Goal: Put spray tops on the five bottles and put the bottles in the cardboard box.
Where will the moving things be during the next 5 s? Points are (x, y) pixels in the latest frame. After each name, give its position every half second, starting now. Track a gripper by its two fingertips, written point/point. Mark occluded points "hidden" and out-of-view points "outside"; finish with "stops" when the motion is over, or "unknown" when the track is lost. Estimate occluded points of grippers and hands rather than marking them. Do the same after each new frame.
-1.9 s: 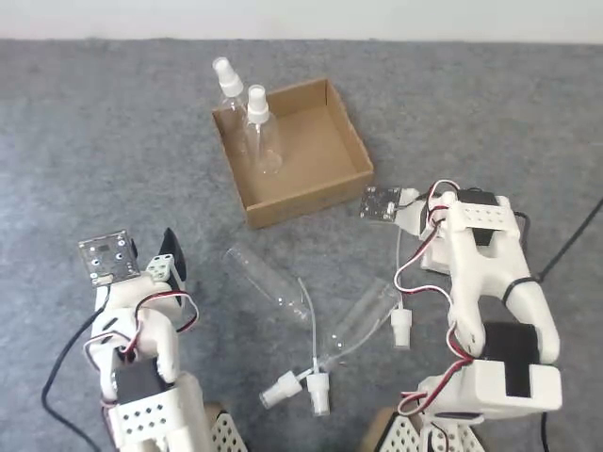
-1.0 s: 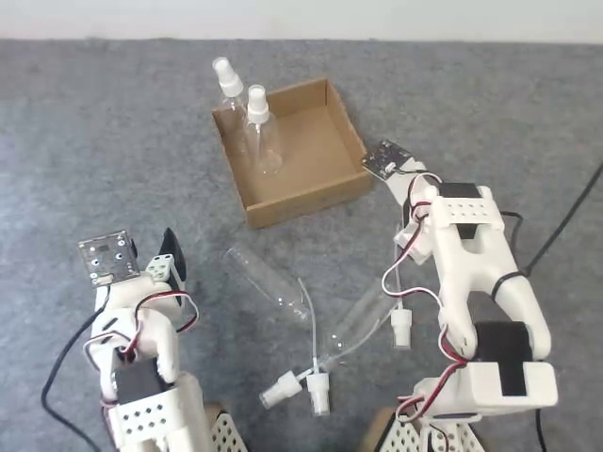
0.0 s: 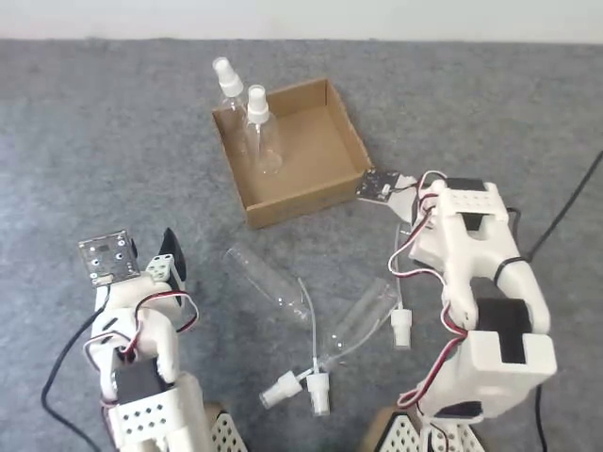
right gripper: (433, 267)/(451, 236) (435, 267)/(454, 236) (426, 262)/(452, 235) (409, 256)/(446, 232) (404, 245)/(448, 232) (409, 255)/(451, 242) (411, 255)/(451, 240) (410, 260)/(450, 244) (413, 242)/(452, 231) (390, 231)/(434, 220) (380, 227)/(426, 213)

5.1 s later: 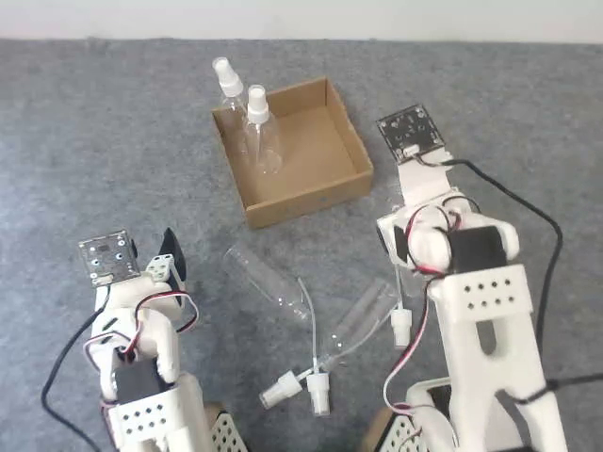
clear plastic bottle: (401, 213) (441, 209) (472, 204) (495, 203) (516, 202) (524, 202) stops
left gripper: (129, 235)/(169, 228) (141, 232)/(180, 226) (211, 245)/(246, 255) (245, 273)/(275, 291) (271, 305)/(295, 328) (281, 330)/(300, 354) (279, 337)/(295, 359) (276, 326)/(294, 346) (282, 327)/(301, 346) (293, 338)/(310, 358) (304, 350)/(319, 369)
right gripper: (379, 226)/(425, 212) (416, 204)/(463, 204) (448, 194)/(493, 203) (473, 190)/(516, 203) (494, 188)/(536, 203) (503, 187)/(545, 203) stops

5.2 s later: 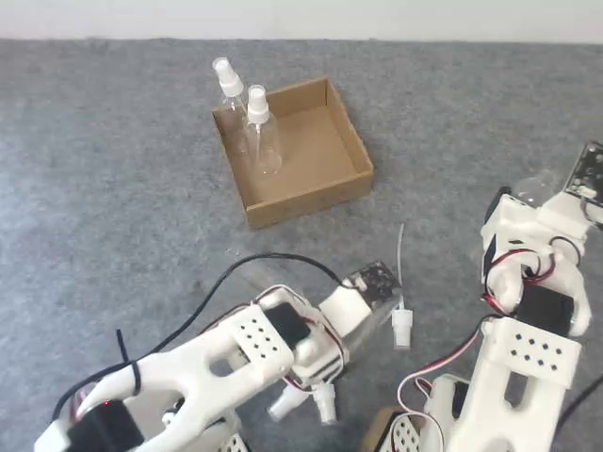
clear plastic bottle: (524, 202) (524, 202) (524, 202) (524, 202) (520, 201) (514, 201) stops
clear plastic bottle: (266, 282) (262, 269) (259, 262) (258, 260) (256, 258) stops
clear plastic bottle: (361, 322) (347, 299) (344, 287) (345, 284) (344, 282) stops
white spray top with tube: (306, 384) (265, 340) (249, 321) (244, 318) (234, 312) (225, 305) (217, 300) (217, 301) (219, 303) (223, 315) (201, 348)
white spray top with tube: (320, 379) (301, 382) stops
left gripper: (308, 354)/(323, 374) (271, 306)/(293, 323) (247, 292)/(271, 310) (233, 299)/(254, 319) (212, 295)/(232, 315) (184, 285)/(206, 303) (165, 280)/(189, 299) (178, 297)/(201, 321) (187, 312)/(205, 338) (196, 316)/(205, 334) (188, 307)/(197, 321)
right gripper: (505, 186)/(546, 203) (505, 186)/(546, 203) (505, 186)/(546, 203) (504, 188)/(545, 204) (500, 189)/(541, 204) (494, 188)/(536, 202) stops

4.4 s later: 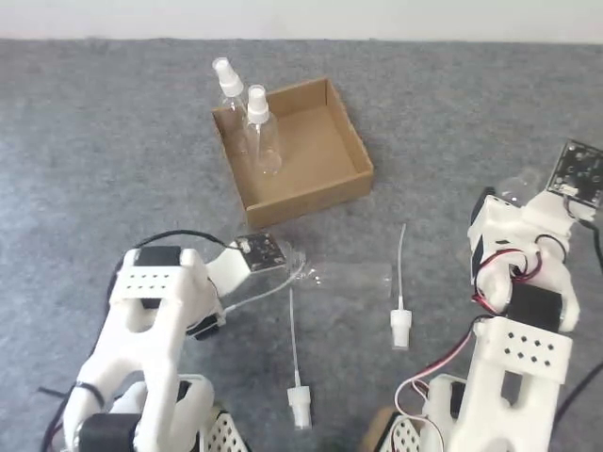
white spray top with tube: (227, 309) (206, 341) (186, 367) (179, 367) (178, 365) (178, 365) (177, 361) (174, 349) (172, 338) stops
left gripper: (198, 317)/(206, 337) (189, 308)/(198, 324) (180, 300)/(190, 313) (167, 301)/(181, 318) (154, 321)/(168, 342) (150, 345)/(159, 366) (152, 348)/(160, 366) (149, 339)/(158, 360) (146, 330)/(157, 354) (138, 326)/(163, 345) (130, 318)/(164, 327)

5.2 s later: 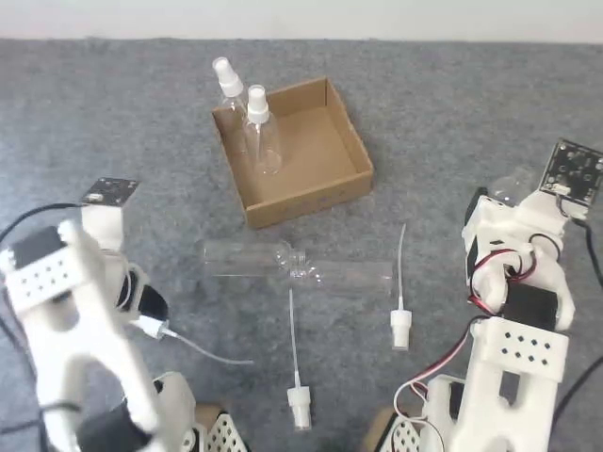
clear plastic bottle: (502, 201) (502, 201) (502, 201) (502, 201) (500, 201) (497, 202) (497, 202) (497, 202) (475, 203) (440, 211) (400, 226)
white spray top with tube: (171, 333) (171, 333) (171, 335) (165, 349) (160, 349) (160, 341) (160, 342) (159, 341) (143, 320) (122, 293) (95, 275)
left gripper: (126, 314)/(162, 317) (119, 321)/(155, 314) (120, 328)/(154, 312) (134, 330)/(176, 308) (131, 327)/(153, 312) (129, 323)/(145, 311) (132, 323)/(161, 300) (133, 325)/(152, 310) (116, 305)/(133, 292) (95, 279)/(111, 266) (63, 259)/(79, 245)
right gripper: (481, 187)/(525, 201) (481, 187)/(525, 201) (482, 187)/(526, 201) (481, 187)/(525, 201) (480, 187)/(523, 201) (476, 190)/(519, 202) (476, 190)/(519, 202) (476, 190)/(519, 202) (454, 191)/(498, 200) (415, 202)/(462, 204) (374, 224)/(421, 215)

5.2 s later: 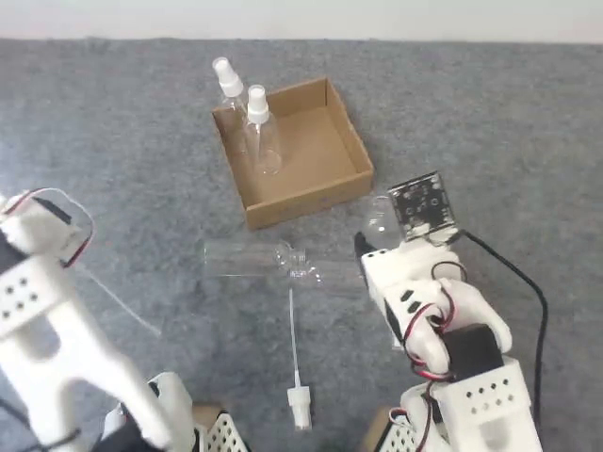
clear plastic bottle: (384, 233) (359, 239) (353, 242) (331, 256) (307, 270) (296, 279) (293, 284) stops
white spray top with tube: (84, 269) (78, 250) (84, 215) (109, 210) (144, 215) (154, 218) (171, 220) (197, 226) (224, 234) (253, 246) (263, 268)
left gripper: (50, 251)/(65, 236) (35, 231)/(48, 213) (28, 198)/(39, 181) (51, 194)/(62, 177) (92, 200)/(103, 184) (103, 201)/(115, 185) (124, 199)/(140, 184) (153, 200)/(172, 187) (187, 207)/(208, 197) (229, 224)/(253, 219) (250, 231)/(282, 233)
right gripper: (358, 234)/(404, 220) (333, 245)/(377, 226) (326, 250)/(371, 230) (303, 264)/(343, 236) (276, 279)/(311, 241) (270, 287)/(299, 247) (268, 294)/(295, 252) (265, 296)/(292, 254) stops

